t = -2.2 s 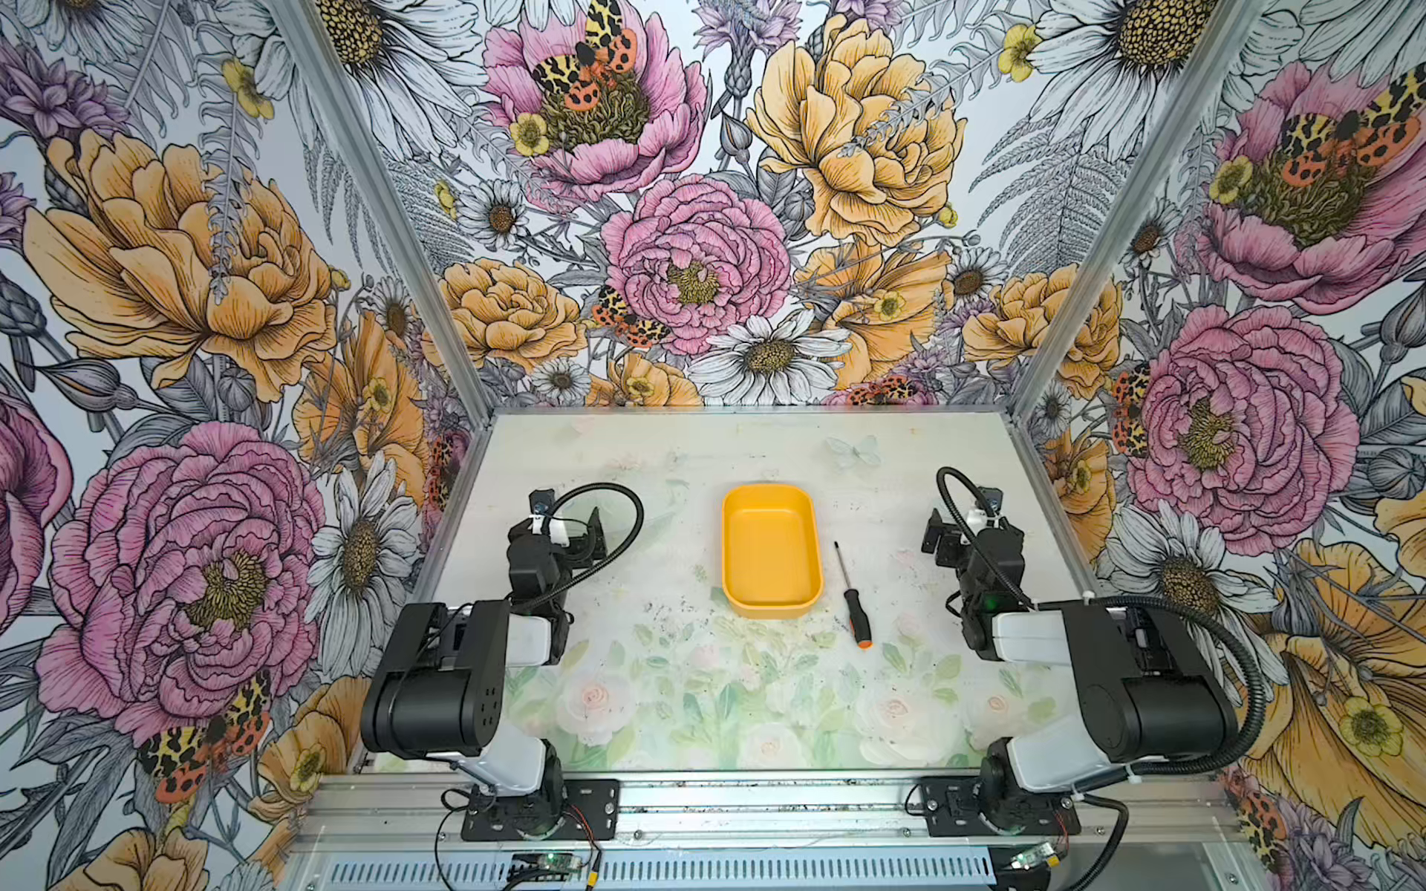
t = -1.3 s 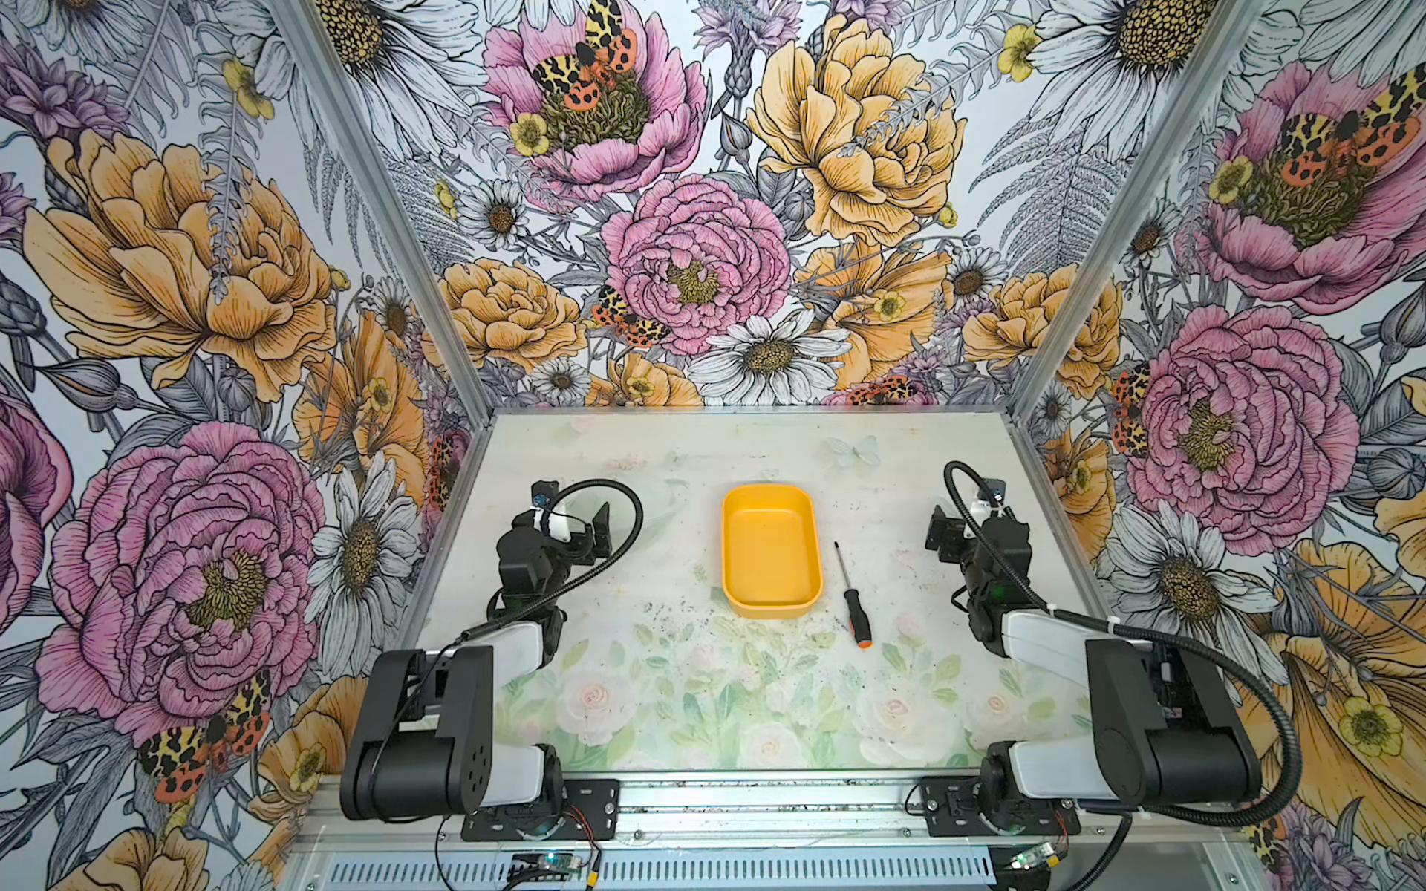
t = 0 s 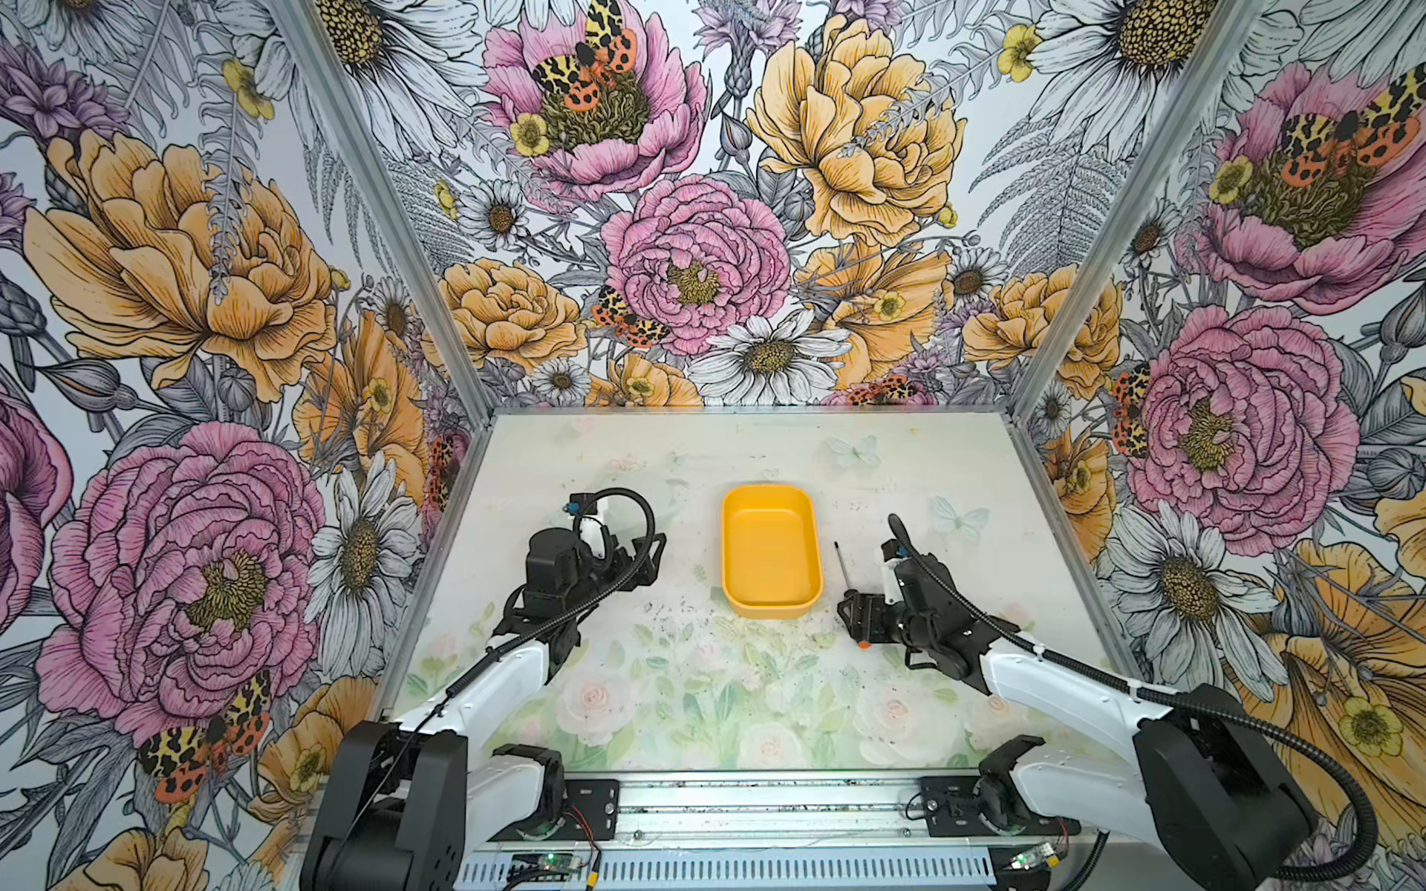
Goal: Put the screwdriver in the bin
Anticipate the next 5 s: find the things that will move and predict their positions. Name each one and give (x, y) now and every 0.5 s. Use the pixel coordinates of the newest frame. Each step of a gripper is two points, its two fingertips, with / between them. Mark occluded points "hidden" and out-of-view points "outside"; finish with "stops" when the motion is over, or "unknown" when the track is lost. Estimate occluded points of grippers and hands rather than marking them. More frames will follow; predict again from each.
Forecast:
black and orange screwdriver: (853, 601) (853, 601) (849, 600) (858, 585) (874, 520) (831, 467) (769, 504) (770, 533) (771, 552) (771, 561) (771, 564)
right gripper: (842, 610)/(889, 610) (840, 617)/(879, 615) (844, 622)/(864, 617) (853, 608)/(873, 604) (864, 544)/(885, 543) (818, 491)/(841, 491) (757, 531)/(780, 531) (759, 558)/(781, 558) (760, 575)/(781, 575) stops

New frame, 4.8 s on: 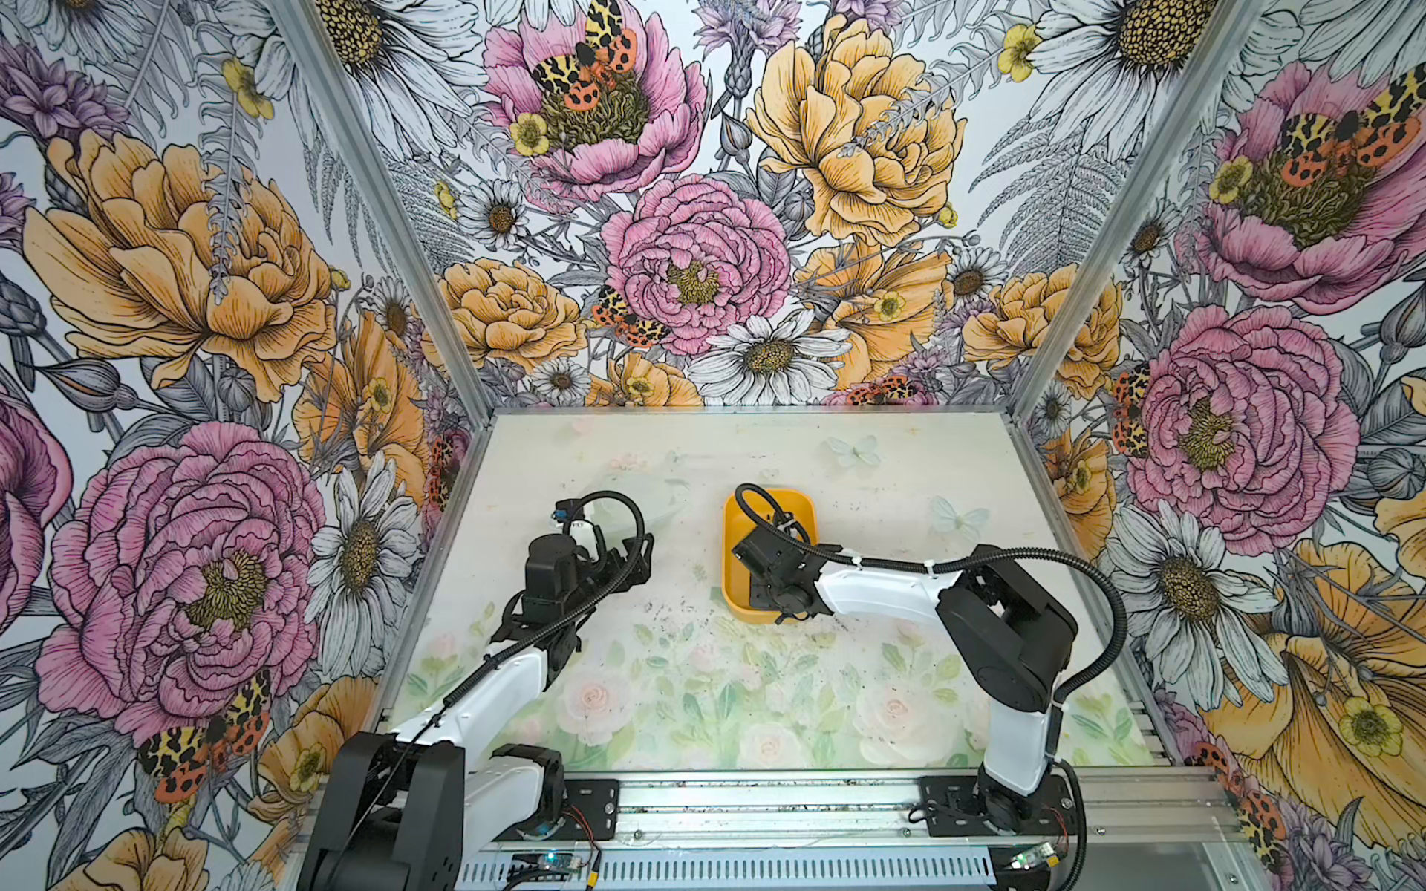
left gripper: (602, 530)/(653, 535) (602, 530)/(653, 535) (602, 530)/(653, 535) (598, 527)/(649, 531) (578, 512)/(631, 513) (553, 502)/(605, 499) stops
right gripper: (760, 586)/(782, 586) (755, 586)/(787, 586) (750, 581)/(792, 581) (767, 564)/(814, 564) (857, 542)/(905, 542) (926, 527)/(975, 527) (940, 532)/(989, 532) (934, 525)/(983, 525) (931, 515)/(980, 515) stops

